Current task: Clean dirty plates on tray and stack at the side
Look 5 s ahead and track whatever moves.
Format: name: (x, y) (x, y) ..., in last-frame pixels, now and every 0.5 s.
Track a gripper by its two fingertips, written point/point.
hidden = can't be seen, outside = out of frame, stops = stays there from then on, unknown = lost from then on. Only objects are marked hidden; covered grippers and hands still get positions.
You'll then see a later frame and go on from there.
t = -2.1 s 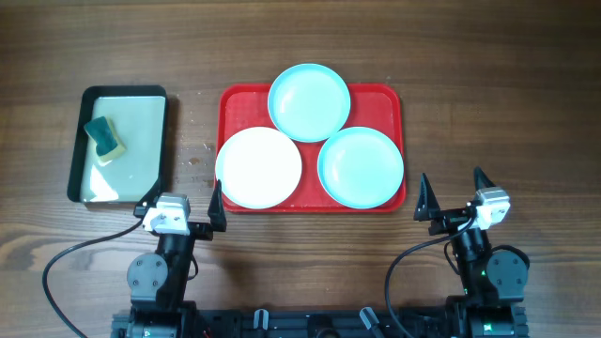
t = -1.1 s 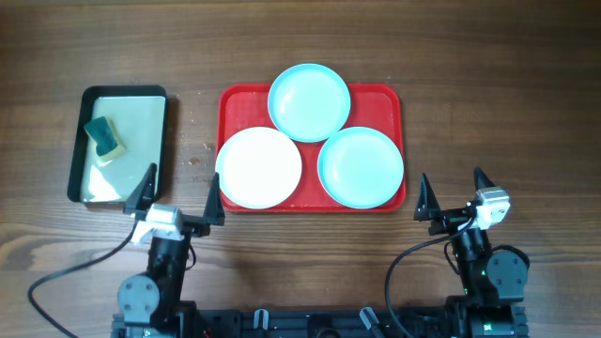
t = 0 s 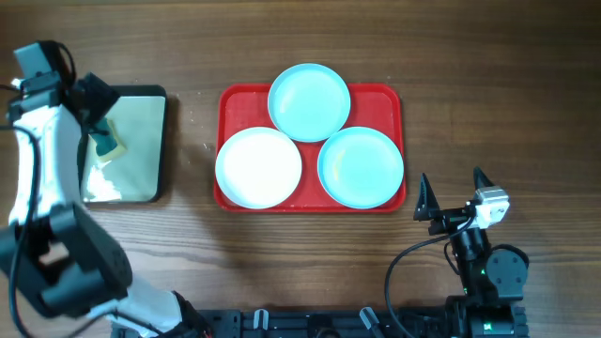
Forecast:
green and yellow sponge: (104, 139) (104, 139) (108, 139) (112, 140) (114, 140) (114, 140) (108, 131) (90, 104) (101, 98) (166, 107) (208, 135)
robot's left gripper: (73, 134)/(105, 98) (97, 147)/(128, 121) (94, 147)/(129, 122) (101, 150)/(134, 124) (98, 146)/(130, 120) (104, 144)/(125, 127) (117, 138)/(117, 138) (120, 127)/(120, 127) (111, 124)/(111, 124) (214, 117)/(214, 116) (268, 170)/(276, 168)
robot's right gripper: (423, 174)/(473, 168) (423, 174)/(473, 168) (423, 174)/(473, 168) (423, 174)/(473, 168) (423, 174)/(473, 168) (423, 174)/(473, 168) (423, 174)/(473, 168) (423, 174)/(473, 168) (423, 174)/(473, 168) (434, 182)/(481, 158) (393, 101)/(428, 82)

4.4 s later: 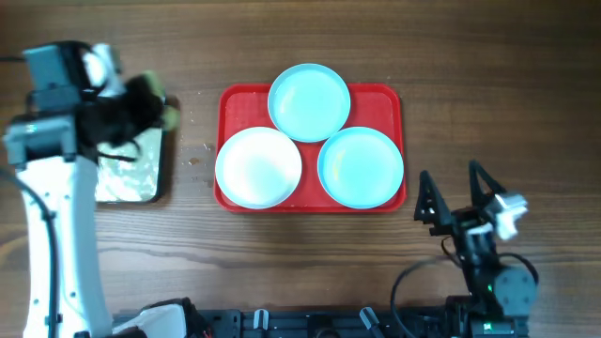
green and yellow sponge: (158, 101) (200, 130) (242, 158) (267, 175) (267, 175) (265, 177) (271, 159) (264, 161) (253, 168) (236, 168) (215, 166)
white plate: (258, 167) (258, 167) (258, 167) (258, 167) (258, 167) (258, 167) (258, 167) (258, 166) (257, 166) (259, 156) (264, 134)
robot's left gripper: (164, 104)/(165, 103) (273, 163)/(273, 163) (238, 170)/(260, 160) (232, 172)/(257, 160) (238, 172)/(259, 162) (264, 172)/(265, 172) (255, 151)/(255, 151) (241, 150)/(241, 150) (244, 156)/(244, 156) (221, 167)/(221, 167) (214, 137)/(214, 137)
robot's right gripper: (426, 172)/(471, 159) (412, 117)/(459, 98) (309, 128)/(325, 127) (293, 147)/(307, 146) (293, 157)/(301, 156) (296, 157)/(299, 157) (296, 157)/(298, 157) (297, 157)/(297, 157) (296, 157)/(296, 157) (298, 158)/(298, 158) (322, 120)/(322, 119)

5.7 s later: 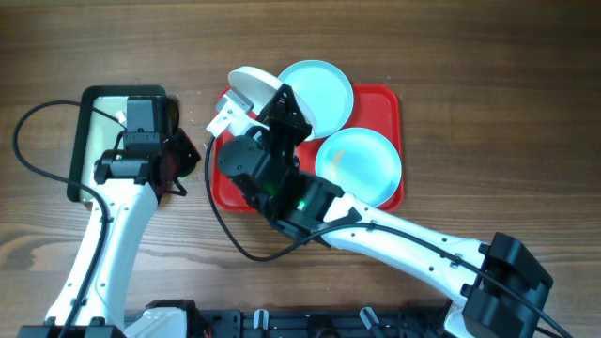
green and yellow sponge: (186, 162) (186, 162) (187, 163) (189, 164) (196, 164) (220, 162) (243, 160) (255, 160) (247, 153) hidden hidden
white plate: (271, 102) (367, 102) (443, 103) (442, 107) stops
light blue plate: (312, 99) (312, 99) (312, 99) (312, 99) (308, 102) (292, 121) (275, 141) (260, 156) (258, 158) (260, 153) (264, 136)
robot's left gripper: (176, 153)/(176, 153) (176, 156)/(177, 156) (176, 156)/(177, 156) (183, 153)/(183, 153) (184, 155)/(185, 154) (187, 154)/(187, 154) (238, 140)/(238, 140) (250, 150)/(251, 150) (241, 132)/(242, 132) (225, 155)/(225, 155) (173, 135)/(173, 135)
robot's right gripper: (286, 87)/(286, 87) (410, 70)/(410, 70) (477, 115)/(484, 120) (341, 83)/(368, 90) (348, 102)/(354, 104) (303, 141)/(303, 141) (300, 147)/(300, 147) (299, 149)/(299, 149) (296, 150)/(297, 150) (296, 150)/(296, 150) (302, 114)/(302, 114)

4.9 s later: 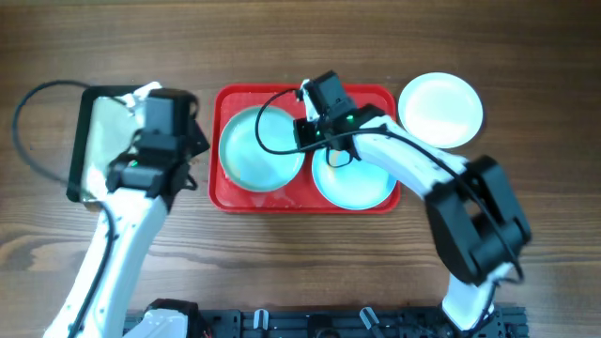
green and yellow sponge: hidden (177, 161) (177, 161) (179, 163) (179, 163) (179, 162) (179, 162) (198, 157) (230, 151) (263, 144) (241, 169)
light blue plate: (262, 148) (274, 85) (292, 122) (401, 96) (442, 107) stops
light blue plate: (355, 168) (355, 168) (355, 168) (355, 168) (352, 168) (348, 168) (344, 168) (325, 165) (297, 161) (269, 157) (265, 160)
robot's left gripper: (178, 131)/(178, 131) (166, 148)/(167, 148) (167, 150)/(167, 150) (168, 152)/(168, 152) (167, 151)/(168, 151) (167, 151)/(168, 151) (167, 150)/(167, 150) (167, 150)/(167, 149) (186, 140)/(186, 140) (258, 130)/(258, 130) (231, 164)/(231, 164)
robot's right gripper: (300, 132)/(300, 132) (286, 61)/(286, 61) (301, 95)/(301, 94) (498, 94)/(499, 94) (413, 99)/(429, 104) (376, 145)/(392, 143) (379, 169)/(389, 169) (373, 161)/(375, 161) (313, 117)/(314, 117) (303, 143)/(304, 142) (299, 142)/(299, 142)

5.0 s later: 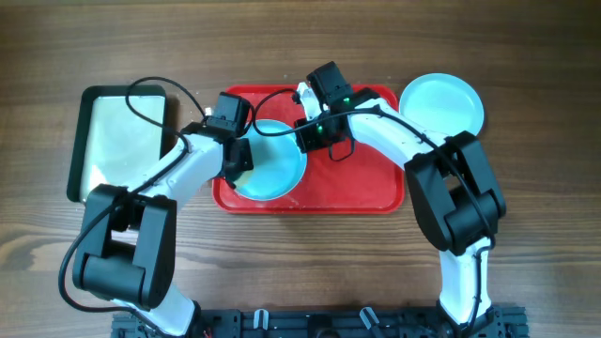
green and yellow sponge: (241, 169) (266, 155) (247, 153) hidden (221, 160) (161, 157) (155, 155) (161, 153) (222, 143) (248, 147) (235, 144)
light blue plate: (265, 160) (264, 158) (263, 158) (263, 156) (262, 156) (261, 155) (269, 124) (280, 121) (279, 145) (270, 143) (261, 142)
robot's left gripper: (231, 164)/(231, 164) (265, 144)/(265, 144) (213, 146)/(213, 146) (245, 141)/(245, 141) (215, 154)/(215, 154) (150, 139)/(150, 139) (141, 148)/(141, 148) (143, 148)/(143, 148) (221, 133)/(221, 133) (251, 139)/(251, 139) (219, 128)/(219, 128)
robot's right gripper: (299, 142)/(299, 142) (298, 141)/(298, 141) (292, 143)/(292, 143) (298, 141)/(298, 140) (292, 143)/(292, 143) (298, 141)/(299, 141) (313, 81)/(313, 80) (295, 87)/(295, 87) (314, 120)/(314, 120) (306, 133)/(306, 133) (300, 136)/(300, 136)

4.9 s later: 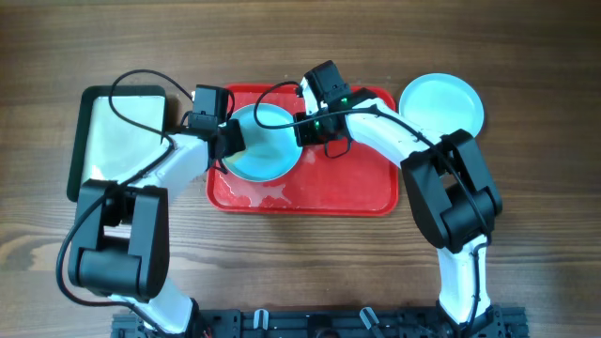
green and yellow sponge: (235, 146) (234, 138) (232, 126) (230, 115) hidden (144, 148) (197, 127) (244, 118) hidden hidden hidden
light blue plate: (262, 142) (259, 142) (258, 144) (260, 146) (259, 135) (263, 93) (281, 124) (263, 154) stops
robot's left gripper: (227, 137)/(227, 137) (245, 123)/(245, 123) (179, 106)/(180, 106) (233, 128)/(233, 128) (169, 110)/(169, 110) (124, 147)/(124, 147) (195, 118)/(195, 118) (239, 126)/(240, 126) (237, 115)/(237, 115) (224, 127)/(225, 127) (241, 128)/(241, 128)
robot's right gripper: (299, 136)/(300, 136) (299, 134)/(299, 134) (297, 135)/(297, 135) (296, 135)/(297, 135) (297, 135)/(297, 135) (290, 64)/(290, 63) (317, 118)/(317, 118) (298, 139)/(298, 139) stops

